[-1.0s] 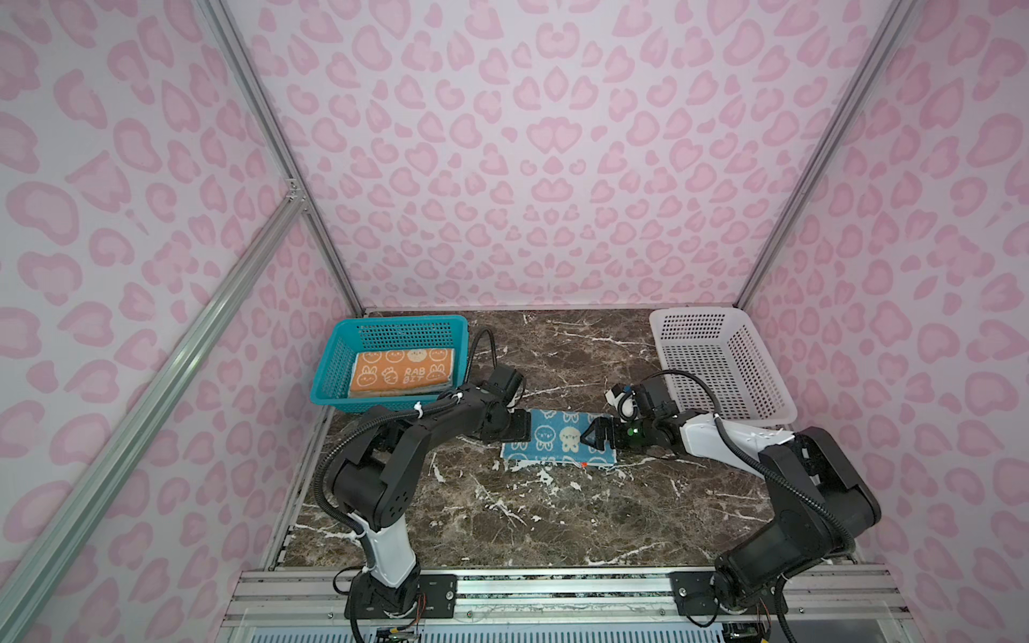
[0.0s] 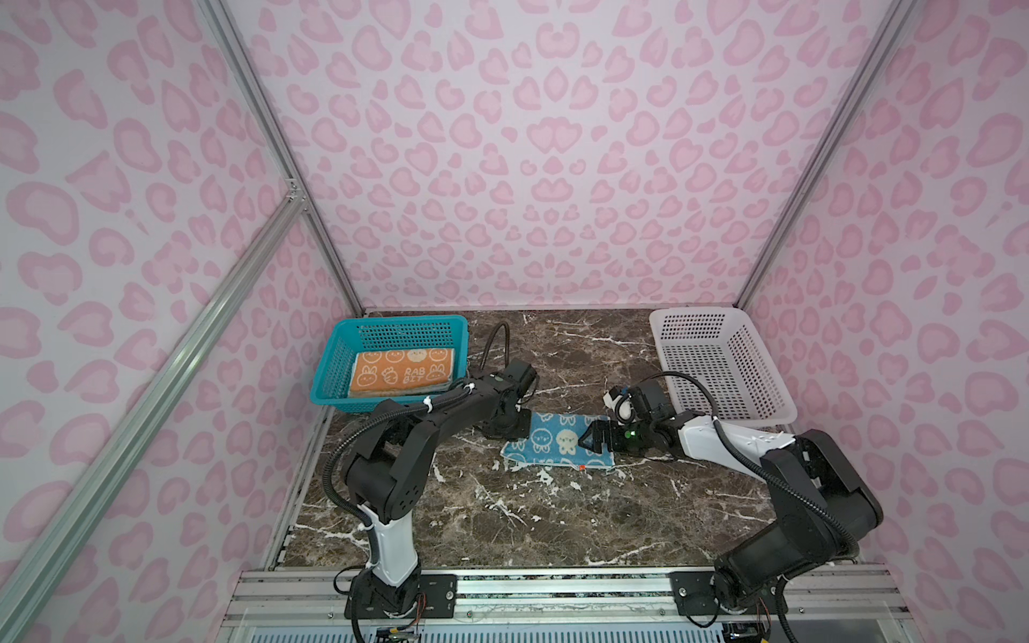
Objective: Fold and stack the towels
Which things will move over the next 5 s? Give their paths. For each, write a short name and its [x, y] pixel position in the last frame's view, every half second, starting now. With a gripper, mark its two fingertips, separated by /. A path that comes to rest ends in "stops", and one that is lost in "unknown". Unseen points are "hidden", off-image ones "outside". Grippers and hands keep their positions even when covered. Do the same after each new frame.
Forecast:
blue patterned towel: [558, 440] [523, 411] [479, 375] [454, 355] [443, 352] [423, 356] [415, 361] [409, 363] [406, 363] stops
robot's left gripper: [514, 433]/[515, 433] [490, 393]/[491, 393] [449, 350]/[449, 350] [409, 338]/[410, 338] [394, 344]/[395, 344] [379, 348]/[380, 348] [374, 353]/[375, 353] [366, 354]/[366, 354] [365, 358]/[366, 358] [358, 351]/[363, 352] [341, 349]/[378, 351]
robot's right gripper: [579, 443]/[608, 447] [570, 413]/[600, 414] [541, 399]/[573, 394] [516, 382]/[548, 377] [495, 370]/[526, 367] [489, 369]/[518, 367] [490, 372]/[519, 371] [493, 374]/[523, 373] stops

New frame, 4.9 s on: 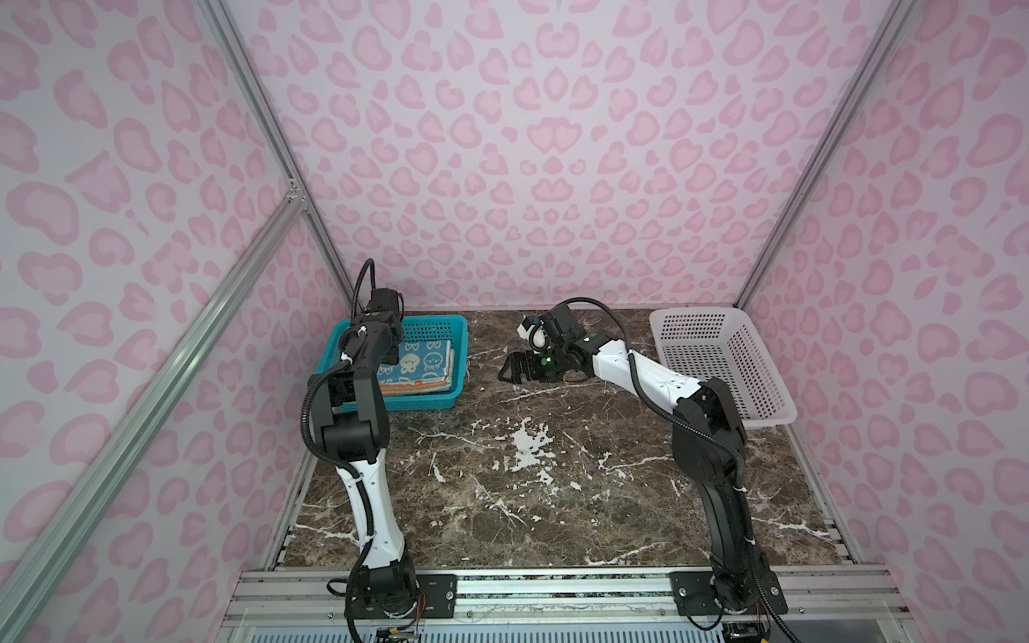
white plastic basket: [719, 367] [719, 367] [719, 367] [723, 372] [650, 352] [599, 349] [589, 352] stops
robot's left gripper: [343, 351]/[377, 353] [365, 306]/[407, 307] [504, 317]/[544, 334] [549, 350]/[586, 369] [502, 362]/[543, 372] [455, 387]/[498, 388] [430, 391]/[474, 386] [367, 411]/[407, 395] [376, 404]/[415, 390] stops
robot's right gripper: [499, 377]/[529, 376] [552, 347]/[588, 343] [656, 376]/[692, 382] [665, 395]/[673, 396] [596, 367]/[601, 367] [540, 372]/[544, 372] [521, 349]/[559, 355] [684, 352]/[727, 368] [696, 401]/[740, 411] [689, 392]/[732, 400] [688, 390]/[730, 399]

